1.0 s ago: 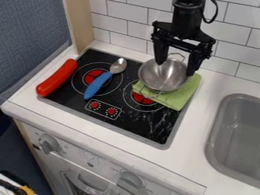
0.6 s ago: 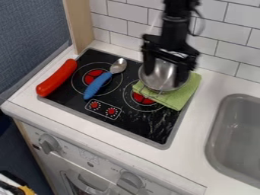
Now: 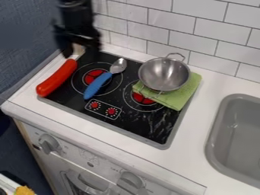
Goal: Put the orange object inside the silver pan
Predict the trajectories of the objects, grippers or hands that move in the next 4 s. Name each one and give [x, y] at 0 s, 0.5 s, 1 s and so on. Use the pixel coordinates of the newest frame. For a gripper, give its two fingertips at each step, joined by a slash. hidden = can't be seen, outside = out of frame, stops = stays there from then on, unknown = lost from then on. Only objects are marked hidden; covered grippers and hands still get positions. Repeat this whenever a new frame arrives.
orange-red sausage: [57, 78] [57, 78] [57, 78] [58, 75] [65, 61] [112, 47] [156, 56] [172, 64] [170, 65]
silver pan: [164, 75] [164, 75] [164, 75] [164, 75] [164, 75] [164, 75] [166, 73] [169, 72] [165, 75]
black robot gripper: [67, 57]/[93, 62] [45, 63]/[69, 71] [42, 75]/[67, 83] [52, 73]/[70, 80] [57, 59]/[76, 64] [105, 46]/[122, 50] [147, 58]/[164, 63] [160, 65]/[181, 72] [156, 55]/[185, 63]

